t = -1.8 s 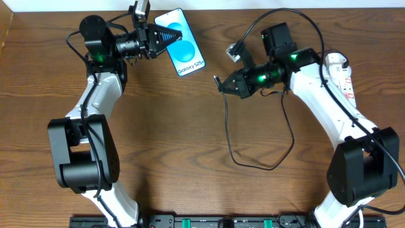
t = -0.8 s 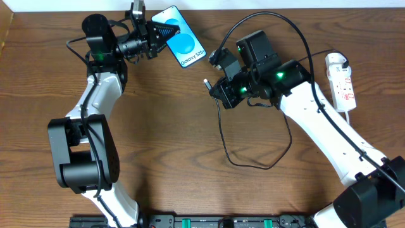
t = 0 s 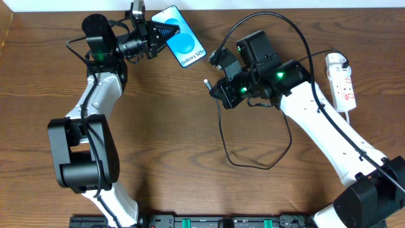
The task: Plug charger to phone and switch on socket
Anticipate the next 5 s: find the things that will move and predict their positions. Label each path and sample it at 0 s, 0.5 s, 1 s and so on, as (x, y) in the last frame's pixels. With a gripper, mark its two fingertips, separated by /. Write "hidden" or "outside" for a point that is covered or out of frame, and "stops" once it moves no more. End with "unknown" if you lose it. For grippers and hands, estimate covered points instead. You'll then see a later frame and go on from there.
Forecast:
blue-screen smartphone: (179, 37) (179, 37) (179, 37) (179, 37) (179, 37) (179, 37) (180, 39) (183, 40) (185, 42) stops
black charging cable: (287, 122) (287, 122) (287, 122) (287, 122) (286, 121) (285, 121) (282, 118) (281, 117) stops
robot's left gripper: (178, 29)/(178, 29) (178, 29)/(178, 29) (178, 29)/(178, 29) (178, 29)/(178, 29) (178, 29)/(178, 29) (178, 30)/(178, 29) (181, 32)/(181, 31) (183, 34)/(183, 33) (185, 34)/(185, 34) stops
robot's right gripper: (212, 93)/(212, 93) (209, 95)/(209, 95) (209, 95)/(209, 95) (209, 95)/(209, 95) (209, 96)/(209, 96) (209, 95)/(209, 95) (207, 85)/(207, 85) stops

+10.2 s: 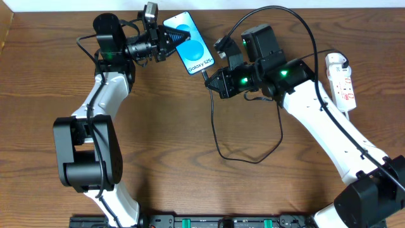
blue-screen smartphone: (189, 43) (189, 43) (188, 42) (189, 43) (193, 47) (200, 60) (212, 76) (218, 88) (215, 98) (213, 103) (213, 103)
black charging cable: (280, 116) (280, 116) (279, 116) (279, 116) (280, 117) (283, 123) (291, 132) (297, 136) (300, 138) stops
robot's left gripper: (190, 36)/(190, 35) (190, 36)/(190, 36) (190, 35)/(190, 35) (191, 37)/(191, 36) (195, 41)/(195, 41) (196, 52)/(196, 51) (213, 69)/(213, 69) (218, 82)/(218, 82) (212, 94)/(213, 93) (211, 99)/(212, 97) (209, 100)/(213, 94)
robot's right gripper: (207, 83)/(207, 83) (207, 84)/(207, 84) (206, 81)/(206, 81) (204, 84)/(209, 83) (225, 76)/(235, 74) (244, 69)/(256, 68) (248, 72)/(261, 71) (249, 74)/(263, 73) stops

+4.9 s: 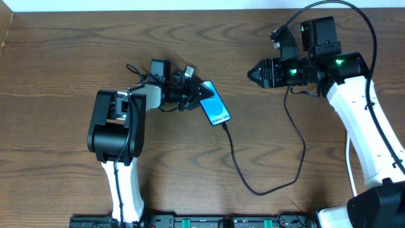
blue-screen smartphone: (214, 103) (211, 103) (209, 103) (200, 103) stops
robot's left gripper: (209, 99)/(213, 95) (205, 101)/(213, 92) (197, 103)/(208, 92) (181, 104)/(196, 93) (167, 91)/(185, 81) (161, 81)/(182, 72) (148, 73)/(176, 62) stops
robot's right gripper: (249, 75)/(263, 74) (250, 74)/(264, 73) (250, 75)/(265, 74) (251, 77)/(266, 76) (252, 77)/(266, 76) (286, 67)/(295, 69) (359, 68)/(359, 68) (377, 74)/(377, 74) (356, 75)/(356, 75) (355, 74)/(355, 74) (351, 76)/(351, 76)

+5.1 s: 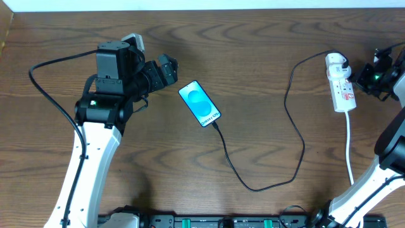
robot's right gripper: (350, 76)/(350, 76) (349, 77)/(349, 77) (347, 80)/(347, 80) (351, 78)/(351, 78) (370, 71)/(370, 71) (358, 74)/(358, 74) (352, 75)/(352, 75) (349, 77)/(349, 77) (349, 77)/(349, 77) (348, 78)/(348, 78) (346, 80)/(346, 80)

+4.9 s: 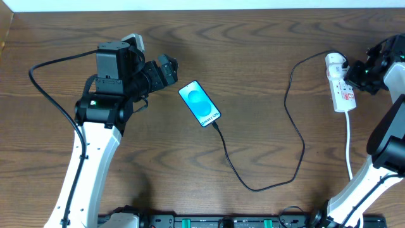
robot's right gripper: (346, 80)/(346, 80) (347, 79)/(347, 79) (370, 58)/(370, 58) (336, 63)/(344, 64) (295, 101)/(330, 96) (298, 88)/(335, 83) (305, 91)/(345, 85) (297, 121)/(334, 116) (295, 129)/(330, 124) stops

